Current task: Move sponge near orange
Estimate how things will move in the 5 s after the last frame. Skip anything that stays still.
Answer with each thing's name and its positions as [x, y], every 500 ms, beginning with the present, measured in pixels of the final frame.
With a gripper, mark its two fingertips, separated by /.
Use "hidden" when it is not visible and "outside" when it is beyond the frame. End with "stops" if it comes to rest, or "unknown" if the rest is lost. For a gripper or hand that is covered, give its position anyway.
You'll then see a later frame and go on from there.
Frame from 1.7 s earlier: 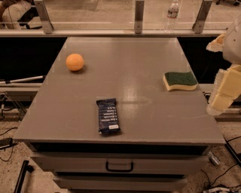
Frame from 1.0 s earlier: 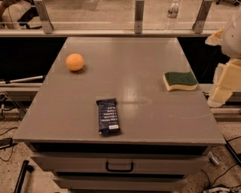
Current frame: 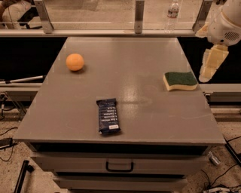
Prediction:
green and yellow sponge: [180, 81] [180, 81] [180, 81] [180, 81] [180, 80] [179, 80] [179, 80] [172, 73] [164, 61] [147, 56] [133, 55]
robot gripper with yellow fingers: [203, 80]/[197, 35] [198, 86]/[193, 45] [194, 89]/[188, 56] [189, 88]/[185, 66] [187, 85]/[184, 71] [186, 85]/[183, 72] [186, 85]/[183, 72] [179, 78]/[177, 64] [172, 66]/[169, 52] [153, 62]/[151, 47] [139, 61]/[137, 47]

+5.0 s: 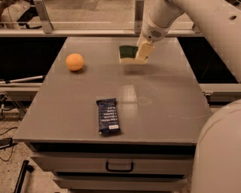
green and yellow sponge: [133, 55] [127, 55] [122, 56] [117, 58] [112, 59] [110, 58] [108, 57] [107, 58] [107, 60] [103, 62] [101, 63]
robot gripper with yellow fingers: [139, 61]/[137, 47] [133, 61]/[132, 47] [128, 61]/[126, 48] [124, 62]/[121, 49] [119, 63]/[116, 51] [118, 62]/[114, 49] [116, 60]/[112, 48] [114, 62]/[110, 50] [113, 63]/[110, 51] [110, 65]/[106, 52] [108, 66]/[104, 53]

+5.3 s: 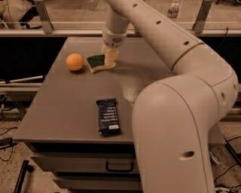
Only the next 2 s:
robot gripper with yellow fingers: [108, 66]/[104, 54] [109, 71]/[103, 50] [111, 75]/[103, 41] [114, 73]/[106, 36] [121, 72]/[117, 33]

